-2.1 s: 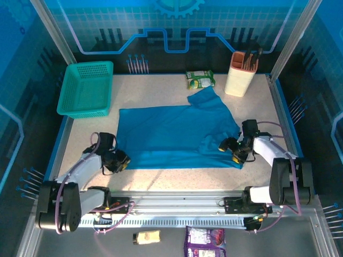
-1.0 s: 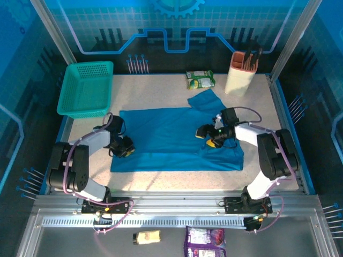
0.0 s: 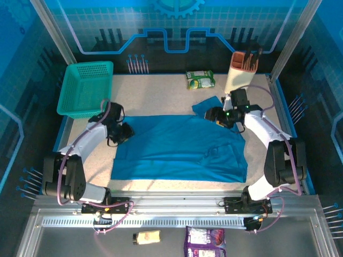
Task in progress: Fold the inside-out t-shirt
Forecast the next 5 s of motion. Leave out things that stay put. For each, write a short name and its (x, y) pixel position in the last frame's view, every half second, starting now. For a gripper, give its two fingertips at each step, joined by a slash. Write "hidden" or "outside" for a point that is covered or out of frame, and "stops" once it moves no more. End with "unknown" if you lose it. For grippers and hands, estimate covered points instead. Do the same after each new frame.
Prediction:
robot's left gripper: (127, 138)/(132, 135) (123, 112)/(128, 111) (120, 117)/(125, 116) (121, 117)/(125, 116) (122, 118)/(126, 118) (124, 118)/(124, 118) (125, 117)/(126, 117) (129, 119)/(129, 119) (127, 115)/(128, 115) (125, 106)/(125, 106) (123, 111)/(123, 110)
robot's right gripper: (206, 118)/(216, 123) (209, 118)/(219, 121) (210, 117)/(220, 121) (210, 117)/(220, 121) (210, 117)/(220, 121) (210, 117)/(220, 120) (214, 105)/(221, 104) (215, 102)/(220, 101) (218, 101)/(219, 101) (228, 85)/(228, 85) (230, 101)/(231, 101)

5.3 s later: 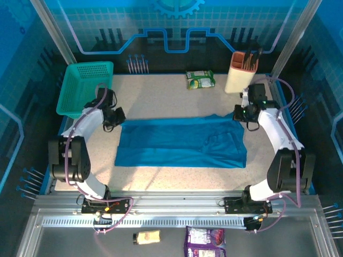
robot's left gripper: (121, 121)/(121, 121) (120, 133)/(120, 133) (118, 146)/(120, 145) (119, 138)/(122, 135) (129, 142)/(133, 141) (125, 141)/(129, 139) (118, 129)/(123, 126) (117, 135)/(124, 132) (121, 136)/(125, 134) (123, 134)/(123, 134) (121, 127)/(122, 127)
robot's right gripper: (236, 116)/(236, 116) (238, 135)/(238, 136) (239, 148)/(240, 148) (219, 138)/(226, 140) (188, 140)/(197, 139) (193, 152)/(202, 150) (192, 146)/(201, 145) (189, 147)/(198, 146) (189, 146)/(198, 145) stops

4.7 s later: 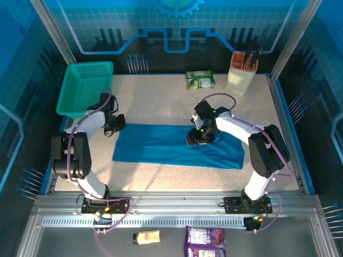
robot's left gripper: (122, 128)/(122, 128) (121, 127)/(122, 127) (120, 130)/(123, 129) (121, 129)/(121, 129) (120, 123)/(120, 123) (118, 125)/(121, 124) (131, 142)/(132, 142) (130, 140)/(132, 140) (132, 136)/(134, 136) (134, 134)/(136, 133) (136, 129)/(138, 128)
robot's right gripper: (190, 144)/(199, 143) (186, 145)/(195, 144) (174, 156)/(183, 154) (174, 162)/(183, 159) (174, 162)/(183, 160) (176, 148)/(185, 146) (215, 128)/(224, 128) (210, 136)/(214, 136) (203, 151)/(210, 150) (213, 143)/(224, 144) (212, 153)/(223, 155)

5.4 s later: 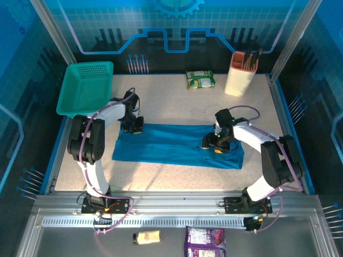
blue t-shirt: (180, 145) (167, 143) (158, 141) (164, 137) (169, 132) (172, 133) (174, 135) (176, 137) stops
robot's left gripper: (139, 132)/(140, 132) (138, 152)/(139, 152) (145, 163)/(146, 163) (159, 169)/(163, 168) (166, 160)/(170, 159) (149, 162)/(149, 162) (152, 177)/(153, 176) (154, 176)/(156, 176) (158, 185)/(159, 185) (158, 178)/(159, 178) (155, 179)/(157, 179)
robot's right gripper: (204, 147)/(214, 151) (191, 133)/(200, 134) (162, 120)/(171, 118) (173, 98)/(180, 99) (176, 94)/(183, 97) (167, 134)/(174, 135) (177, 178)/(185, 178) (178, 176)/(186, 176) (177, 182)/(184, 182) (188, 175)/(195, 175) (198, 186)/(205, 187)

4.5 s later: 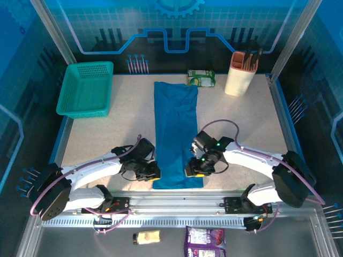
blue t-shirt: (177, 137) (177, 137) (177, 137) (177, 137) (177, 139) (178, 145) (178, 134) (178, 126) (176, 121) (176, 114) (176, 116)
robot's left gripper: (158, 178)/(159, 178) (155, 179)/(157, 179) (150, 183)/(155, 182) (151, 187)/(156, 185) (158, 187)/(158, 187) (158, 194)/(158, 194) (165, 165)/(166, 165) (156, 125)/(156, 125) (152, 104)/(153, 104) (152, 91)/(154, 90) (156, 89)/(159, 88)
robot's right gripper: (188, 175)/(196, 176) (198, 186)/(205, 187) (200, 187)/(203, 187) (200, 187)/(203, 187) (200, 186)/(200, 186) (207, 194)/(207, 194) (202, 160)/(202, 160) (195, 118)/(196, 118) (191, 95)/(191, 95) (190, 87)/(192, 88) (184, 92)/(191, 94)

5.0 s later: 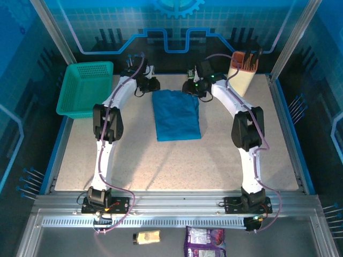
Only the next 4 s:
blue t-shirt: (176, 116) (176, 121) (175, 126) (174, 132) (178, 138) (180, 139) stops
robot's left gripper: (156, 89)/(158, 88) (168, 98)/(169, 97) (157, 115)/(159, 114) (152, 142)/(154, 141) (151, 141)/(155, 139) (157, 118)/(162, 117) (161, 118)/(166, 118) (162, 120)/(162, 120) (162, 120)/(162, 120)
robot's right gripper: (184, 91)/(191, 93) (173, 123)/(178, 125) (189, 124)/(195, 126) (179, 139)/(184, 140) (194, 150)/(200, 150) (190, 149)/(196, 148) (202, 139)/(209, 139) (202, 122)/(208, 121) (203, 122)/(205, 122)

